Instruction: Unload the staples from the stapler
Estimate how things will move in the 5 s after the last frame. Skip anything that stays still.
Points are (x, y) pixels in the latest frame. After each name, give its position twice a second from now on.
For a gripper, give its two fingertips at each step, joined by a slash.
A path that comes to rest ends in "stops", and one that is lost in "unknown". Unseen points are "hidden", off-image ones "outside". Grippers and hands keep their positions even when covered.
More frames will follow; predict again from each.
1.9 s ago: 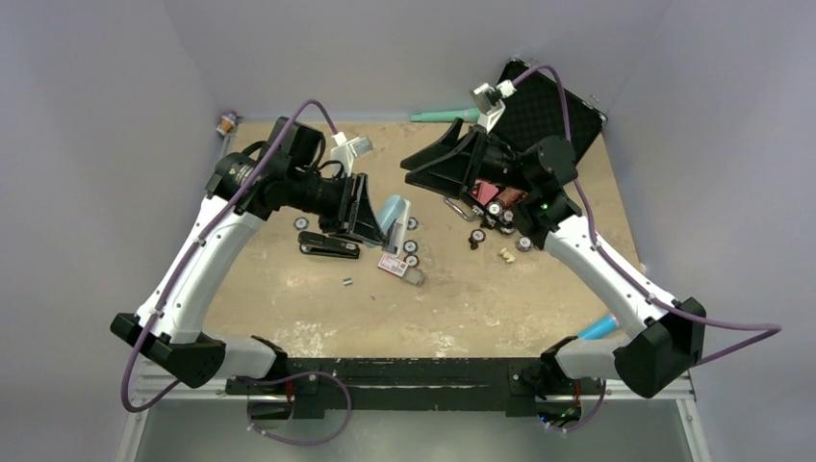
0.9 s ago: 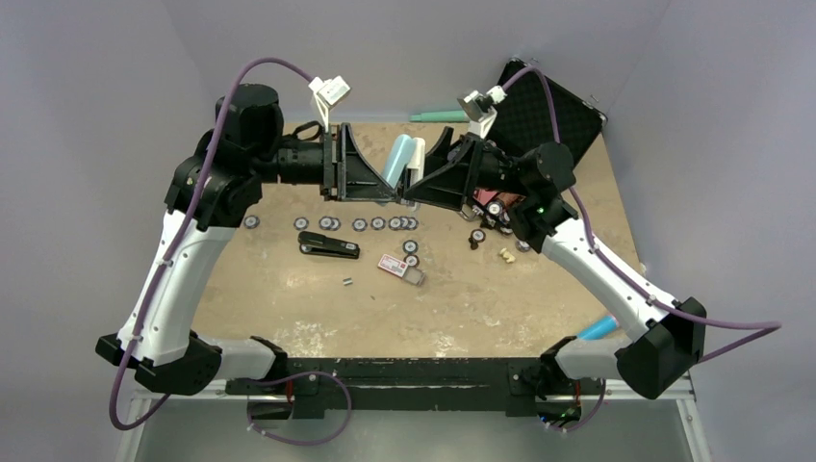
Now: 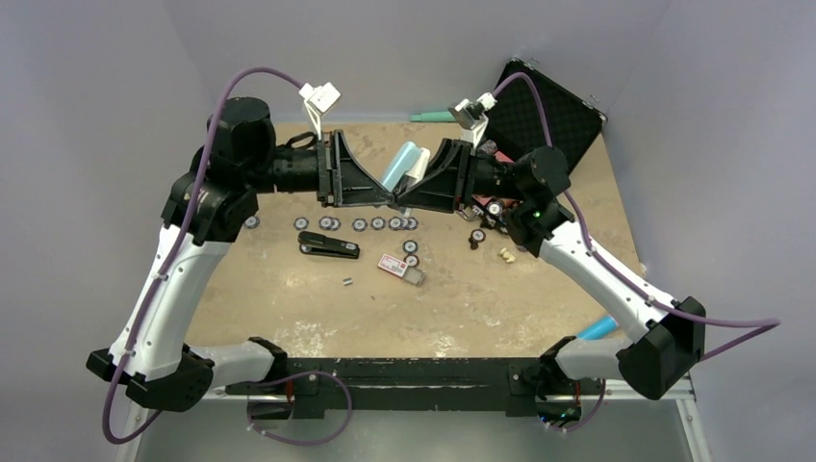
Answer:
light blue stapler: (405, 174) (394, 179) (381, 244) (373, 251) (372, 254) (373, 255) (378, 260) (400, 267) (402, 260) (392, 243) (388, 235)
robot's left gripper: (389, 196)/(393, 196) (357, 233)/(376, 234) (350, 290)/(353, 290) (362, 288)/(362, 288) (369, 282)/(369, 282) (370, 282)/(370, 282) (363, 281)/(363, 281) (343, 255)/(343, 255) (347, 249)/(367, 246) (355, 223)/(365, 231) (364, 218)/(368, 229)
robot's right gripper: (398, 198)/(394, 194) (390, 197)/(393, 197) (382, 255)/(391, 258) (371, 264)/(380, 266) (370, 270)/(380, 271) (371, 270)/(380, 271) (381, 276)/(390, 277) (405, 292)/(414, 292) (405, 278)/(412, 277) (390, 259)/(392, 257) (389, 254)/(389, 251)

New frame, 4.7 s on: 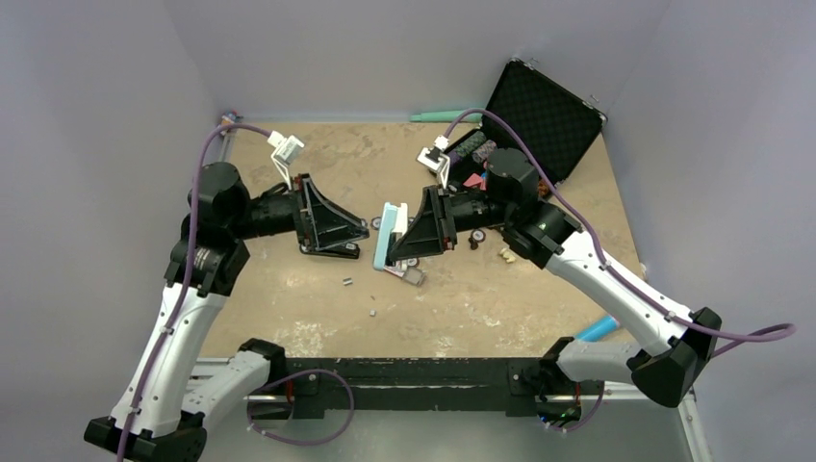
light blue stapler: (389, 236) (384, 236) (376, 239) (370, 239) (362, 243) (346, 254) (322, 272) (314, 285) (313, 282) (310, 279) (309, 276)
robot's left gripper: (361, 221)/(368, 230) (375, 224)/(377, 237) (382, 218)/(387, 228) (385, 217)/(387, 220) (379, 223)/(383, 224) (353, 231)/(362, 229) (317, 264)/(329, 259) (308, 281)/(319, 276) (308, 280)/(318, 275) (303, 271)/(313, 266) (299, 272)/(317, 265)
robot's right gripper: (391, 255)/(391, 252) (387, 255)/(386, 252) (380, 259)/(379, 257) (371, 257)/(371, 255) (370, 257)/(372, 250) (375, 252)/(387, 247) (384, 258)/(399, 254) (391, 265)/(407, 261) (401, 275)/(417, 271) (402, 277)/(418, 274) (394, 274)/(411, 272)

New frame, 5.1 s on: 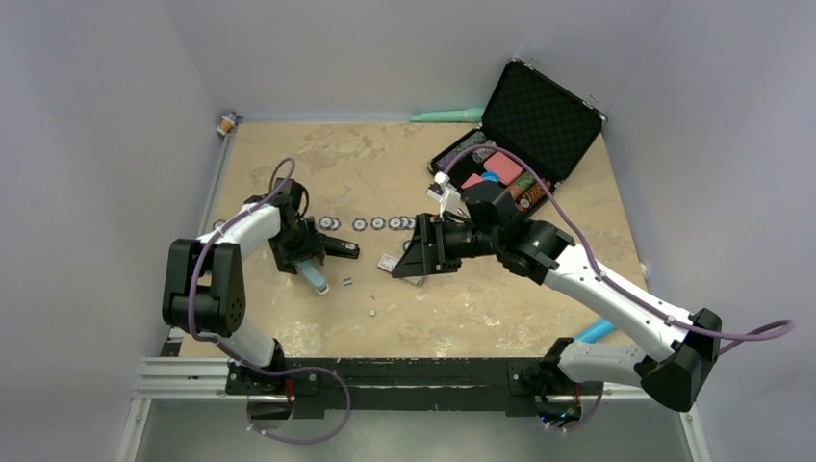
robot's left gripper: (297, 272)/(321, 263) (290, 265)/(324, 250) (280, 290)/(316, 279) stops
robot's right gripper: (393, 273)/(410, 271) (387, 265)/(407, 261) (374, 267)/(398, 260) (376, 265)/(401, 259) (371, 296)/(390, 290) (366, 302)/(377, 299) (368, 309)/(376, 306) (368, 312)/(375, 310) (370, 312)/(375, 311) (368, 311)/(371, 309) (369, 301)/(372, 300)

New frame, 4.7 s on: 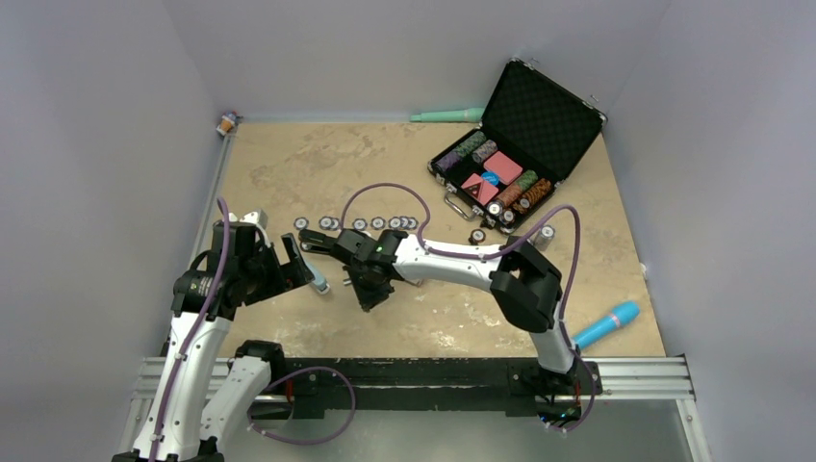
robot's right gripper: (366, 307)/(369, 306) (383, 278)/(385, 278) (404, 271)/(406, 271) (408, 266)/(410, 266) (410, 270)/(412, 270) (409, 269)/(411, 269) (401, 268)/(413, 269) (376, 242)/(398, 243) (354, 243)/(375, 237) (345, 266)/(363, 259) (338, 278)/(350, 272)

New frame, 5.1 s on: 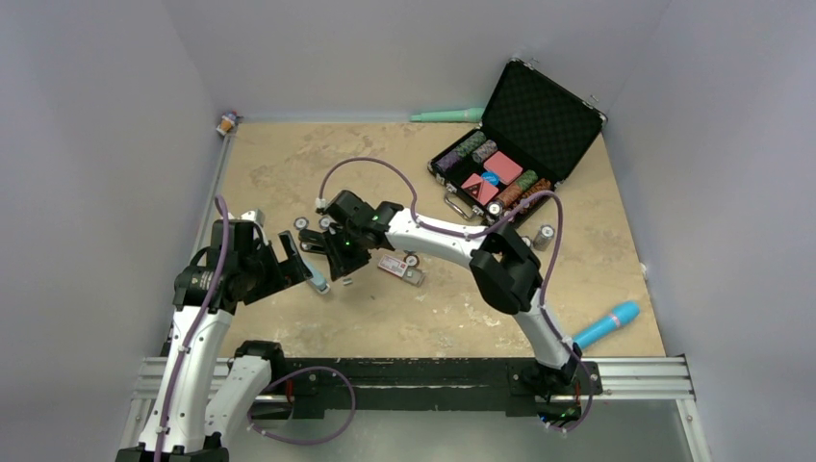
robot's right gripper: (334, 278)/(343, 274) (339, 268)/(344, 267) (347, 275)/(349, 275) (352, 289)/(354, 289) (354, 285)/(364, 281) (341, 280)/(354, 274) (340, 284)/(355, 275) (340, 284)/(353, 277) (340, 287)/(350, 282) (343, 286)/(350, 283) (347, 287)/(351, 284)

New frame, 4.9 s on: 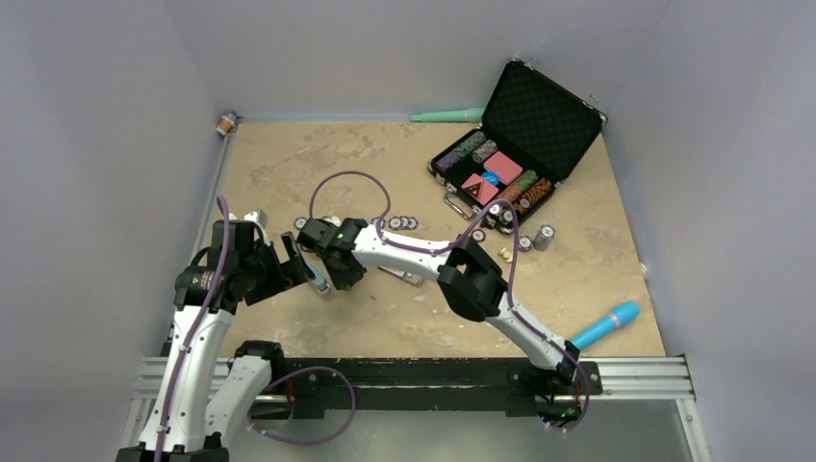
robot's right gripper: (345, 286)/(351, 284) (352, 284)/(356, 282) (375, 262)/(379, 262) (397, 270)/(401, 270) (405, 270)/(408, 270) (411, 273)/(414, 274) (415, 270)/(419, 270) (415, 270)/(419, 270) (408, 262)/(417, 263) (387, 223)/(395, 223) (381, 198)/(405, 196)

